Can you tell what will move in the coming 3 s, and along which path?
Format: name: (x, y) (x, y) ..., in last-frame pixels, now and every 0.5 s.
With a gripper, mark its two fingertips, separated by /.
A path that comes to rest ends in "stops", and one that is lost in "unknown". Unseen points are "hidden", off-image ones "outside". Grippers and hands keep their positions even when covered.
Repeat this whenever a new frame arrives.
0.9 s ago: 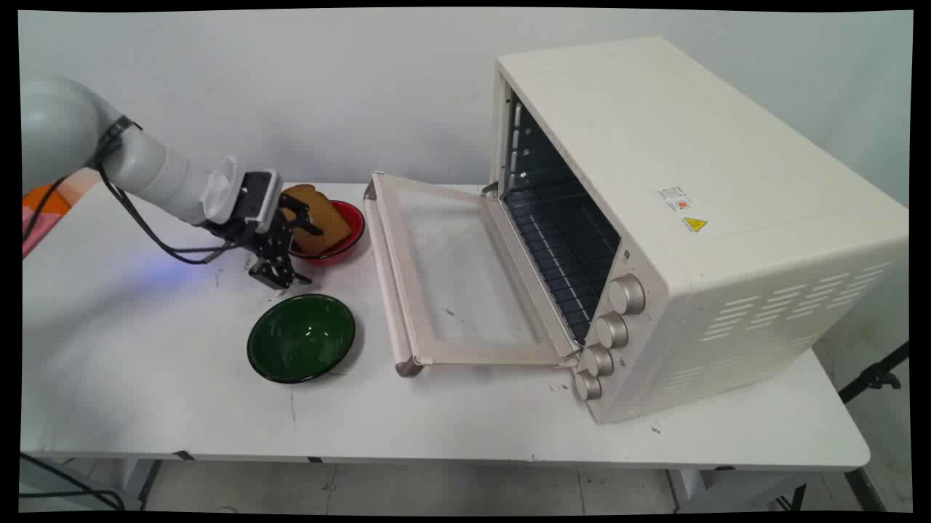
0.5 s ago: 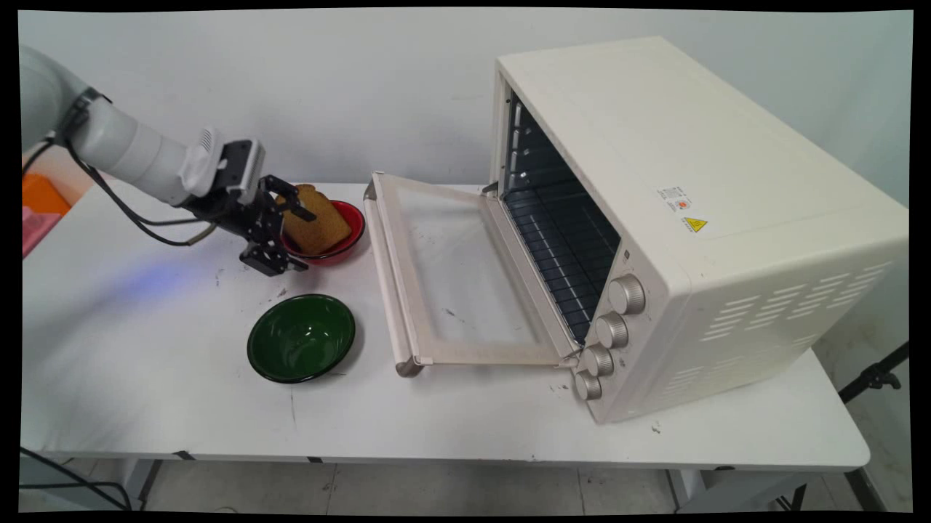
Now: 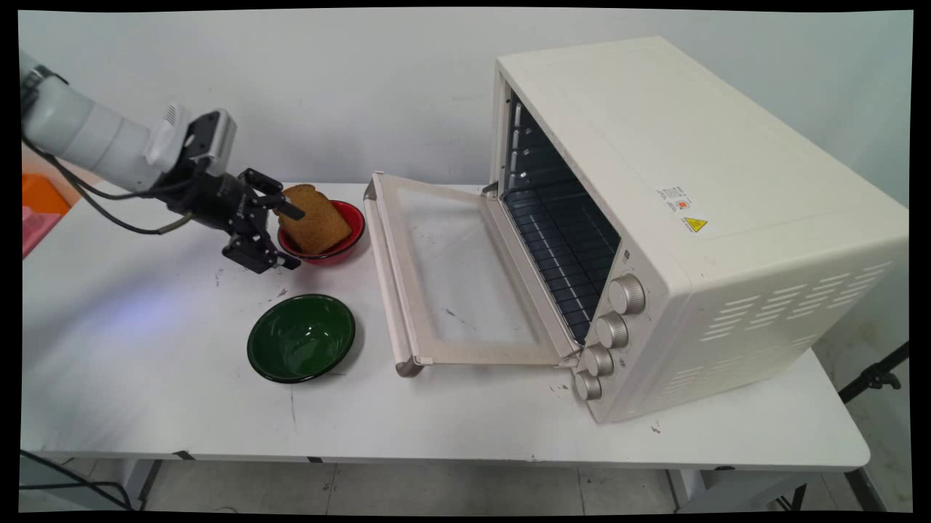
black robot gripper: (303, 215)/(297, 264) (289, 220)/(286, 266) (319, 241)/(316, 263) (350, 262)/(347, 269) (377, 280)/(375, 288) (393, 279)/(391, 287) (413, 263)/(412, 270)

